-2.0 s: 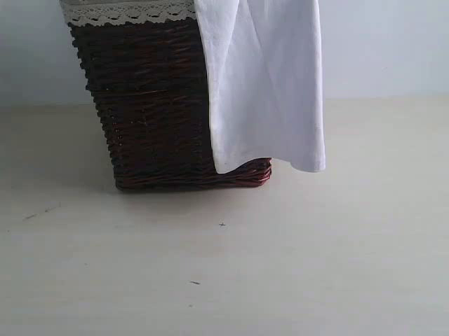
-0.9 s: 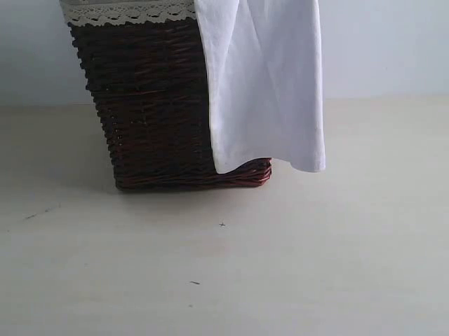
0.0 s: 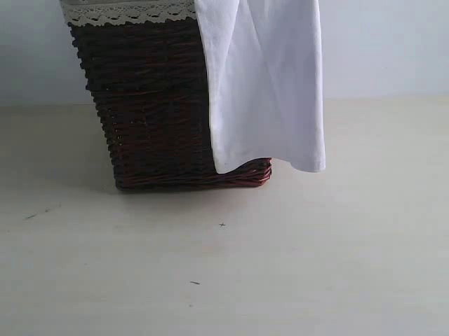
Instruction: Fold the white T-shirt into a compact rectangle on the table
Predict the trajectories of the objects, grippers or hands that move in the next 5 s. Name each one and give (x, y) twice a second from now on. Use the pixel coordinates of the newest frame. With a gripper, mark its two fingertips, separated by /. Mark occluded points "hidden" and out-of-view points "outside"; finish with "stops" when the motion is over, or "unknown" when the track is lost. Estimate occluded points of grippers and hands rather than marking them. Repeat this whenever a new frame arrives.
white T-shirt: (264, 77) (264, 77) (264, 77) (264, 77) (264, 77) (264, 77) (263, 76) (318, 50) (418, 6) hidden (390, 45)
dark wicker basket: (188, 85) (188, 85) (188, 85) (188, 85) (188, 85) (188, 85) (188, 85) (194, 86) (203, 89) stops
robot's right gripper: outside outside outside (389, 34)/(427, 33) outside outside (295, 5)/(307, 1) outside outside stops

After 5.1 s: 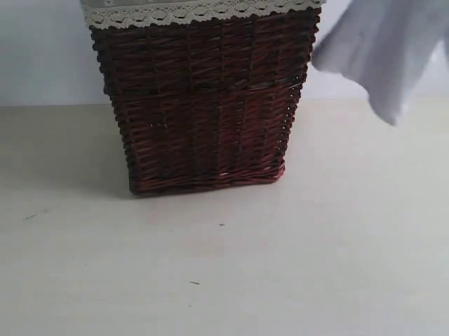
white T-shirt: (390, 45) (384, 252) (147, 210) (275, 284) (275, 284) (275, 284) (283, 272) (293, 257) (295, 256) (295, 256) (291, 254)
robot's left gripper: outside outside outside outside outside outside outside outside (149, 213)/(180, 269) (247, 176)/(280, 223) (223, 213)/(238, 240)
robot's right gripper: outside (403, 120)/(405, 120) (218, 28)/(218, 29) (377, 180)/(430, 156) (300, 253)/(337, 219) (312, 249)/(340, 224) (338, 197)/(340, 196) (311, 132)/(313, 130) (310, 134)/(312, 132) (318, 143)/(320, 141) (319, 143)/(321, 142)

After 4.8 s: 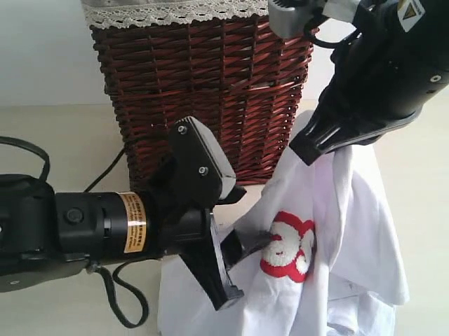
white T-shirt: (295, 257) (284, 251) (250, 189) (228, 123) (228, 145) (228, 152) (226, 161) (224, 168) (222, 207) (246, 230) (281, 273)
robot's left gripper: (246, 200)/(272, 247) (201, 231)/(202, 233) (124, 58)/(127, 61) outside outside outside outside outside (51, 88)/(53, 91) outside/(7, 87) (117, 198)/(129, 218)
robot's right gripper: (319, 143)/(321, 141) (326, 144)/(328, 142) (366, 99)/(368, 98) outside outside outside outside outside (368, 116)/(370, 114) (429, 77)/(448, 60) (409, 102)/outside

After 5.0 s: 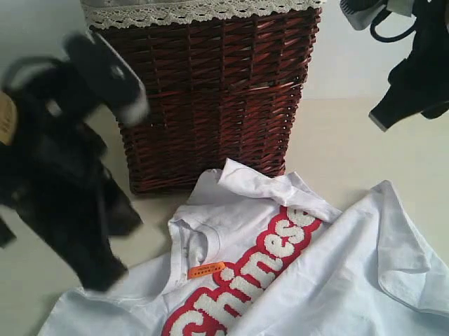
white T-shirt: (281, 273) (281, 273) (279, 274) (274, 276) (272, 276) (232, 270) (230, 271) stops
robot's left gripper: (117, 198)/(129, 218) outside outside outside (144, 304)/(145, 306) (74, 223)/(75, 224) (32, 194)/(72, 203) (142, 287)/(143, 288) (102, 321)/(103, 322) outside (126, 327)/(126, 327)
robot's right gripper: (409, 102)/outside (420, 101)/(420, 101) (407, 108)/(407, 108) (401, 109)/(402, 108) (398, 110)/(399, 110) (394, 115)/(395, 115) (393, 117)/(393, 117) (391, 118)/(392, 118) stops

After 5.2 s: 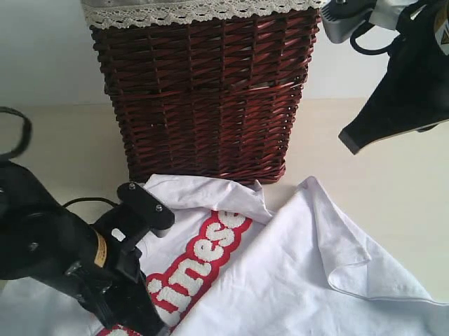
white T-shirt: (227, 273) (220, 271) (214, 270) (194, 267) (182, 266) (174, 267) (168, 267) (168, 267) (180, 266) (194, 265) (196, 265)
robot's left gripper: (142, 304)/(143, 305) (92, 241)/(92, 241) (42, 201)/(42, 201) (94, 237)/(94, 237) (17, 234)/(17, 234) outside outside outside outside outside (40, 179)/(40, 179)
robot's right gripper: (390, 121)/(390, 121) (387, 124)/(387, 124) (387, 124)/(387, 124) (387, 124)/(387, 124) (384, 128)/(385, 128) (317, 205)/(324, 197) (262, 247)/(290, 229) (262, 262)/(266, 260) (334, 209)/(334, 208) (384, 168)/(402, 144) (298, 243)/(299, 242)

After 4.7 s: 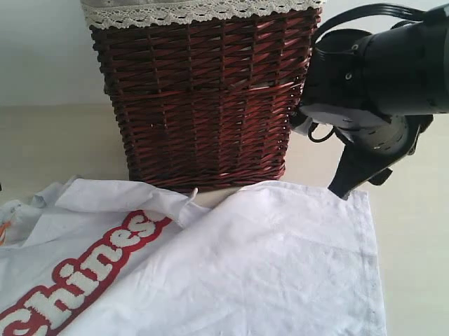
white T-shirt: (196, 265) (196, 265) (216, 265) (244, 266) stops
dark wicker basket: (205, 88) (205, 88) (205, 88) (205, 88) (205, 88) (209, 87) (257, 81) (269, 79) (266, 79) (256, 78) (246, 78)
robot's left gripper: outside (58, 200)/(59, 200) (53, 201)/(53, 201) (48, 206)/(48, 206) (149, 247)/(149, 248) (96, 73)/(96, 73) (178, 41)/(179, 40) (196, 53)/(196, 53) (242, 98)/(242, 98) (185, 83)/(186, 83) (150, 129)/(150, 129)
robot's right gripper: (380, 171)/(408, 137) outside (412, 333)/(413, 332) outside (365, 186)/(365, 186) (362, 153)/(362, 153) (364, 146)/(365, 146) (361, 146)/(362, 146) (375, 116)/(375, 116) (373, 116)/(373, 116) (373, 120)/(373, 120)

